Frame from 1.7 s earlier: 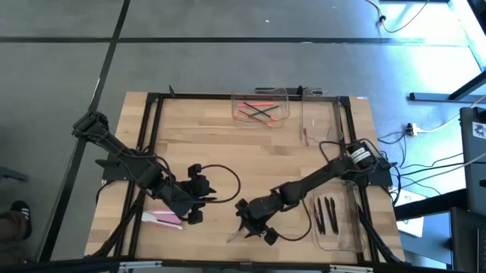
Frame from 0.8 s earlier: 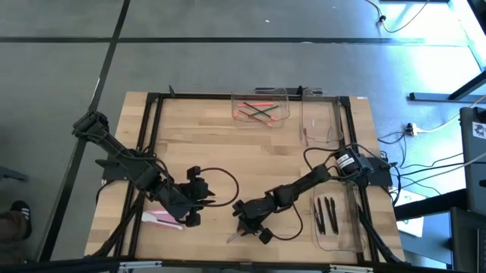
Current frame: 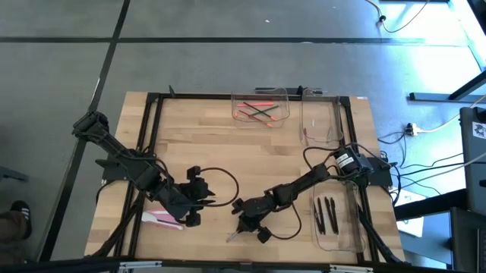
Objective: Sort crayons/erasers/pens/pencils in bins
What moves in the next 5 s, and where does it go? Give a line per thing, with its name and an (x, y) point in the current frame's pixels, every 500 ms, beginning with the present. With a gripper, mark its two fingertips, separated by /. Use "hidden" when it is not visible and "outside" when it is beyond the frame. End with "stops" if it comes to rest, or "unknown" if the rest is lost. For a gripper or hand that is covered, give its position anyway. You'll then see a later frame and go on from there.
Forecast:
pale translucent pen: (234, 235) (234, 235) (234, 234) (233, 232) (232, 222) (247, 197) (260, 168) (294, 147) (311, 136) hidden hidden
robot's left gripper: (215, 196)/(215, 201) (215, 196)/(215, 201) (215, 196)/(215, 201) (215, 196)/(215, 201) (215, 196)/(215, 201) (215, 196)/(215, 201) (215, 196)/(215, 201) (217, 189)/(217, 195) (220, 170)/(222, 175) stops
robot's right gripper: (239, 229)/(238, 228) (239, 229)/(238, 228) (238, 230)/(237, 228) (237, 229)/(236, 227) (235, 221)/(234, 220) (243, 200)/(242, 198) (262, 170)/(262, 168) (285, 143)/(286, 141) (311, 122)/(313, 120) (323, 123)/(325, 122) (319, 130)/(321, 129)

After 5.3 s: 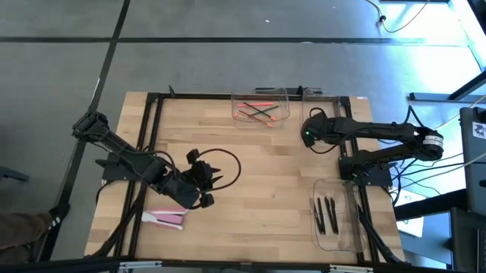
robot's left gripper: (221, 171)/(222, 176) (221, 171)/(222, 176) (220, 170)/(222, 175) (213, 161)/(213, 162) (203, 156)/(203, 156) (197, 161)/(197, 161) stops
robot's right gripper: (320, 130)/(322, 129) (319, 129)/(321, 128) (317, 127)/(321, 124) (309, 121)/(310, 121) (305, 151)/(305, 150) (305, 177)/(305, 177) (309, 182)/(309, 181) stops

